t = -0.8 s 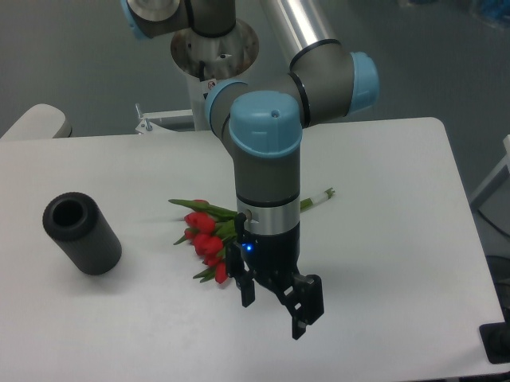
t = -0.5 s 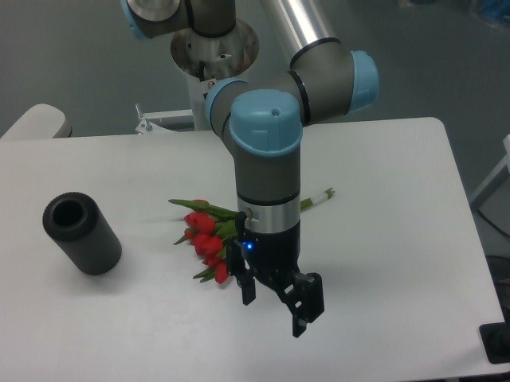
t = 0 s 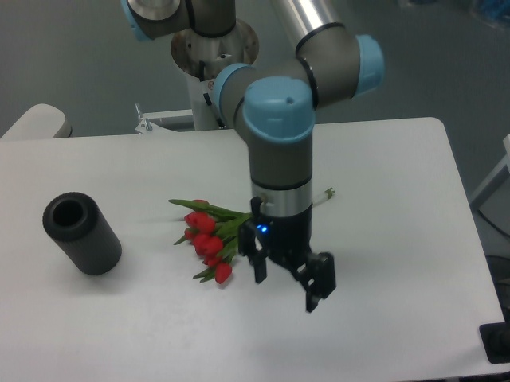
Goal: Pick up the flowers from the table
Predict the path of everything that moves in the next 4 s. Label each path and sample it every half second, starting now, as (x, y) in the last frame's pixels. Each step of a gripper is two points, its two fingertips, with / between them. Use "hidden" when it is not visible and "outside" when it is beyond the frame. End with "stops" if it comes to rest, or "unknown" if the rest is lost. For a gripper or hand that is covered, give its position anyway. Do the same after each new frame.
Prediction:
bouquet of red tulips: (232, 229) (232, 229) (232, 229) (232, 229) (232, 229) (232, 229) (232, 231) (229, 246) (222, 272)
gripper: (308, 308)/(262, 281) (330, 261)/(288, 237) (307, 239)/(274, 213) (282, 227)/(257, 198) (262, 229)/(238, 199) (252, 232)/(227, 204) (245, 233)/(232, 217) (252, 240)/(244, 231) (243, 277)/(233, 267)

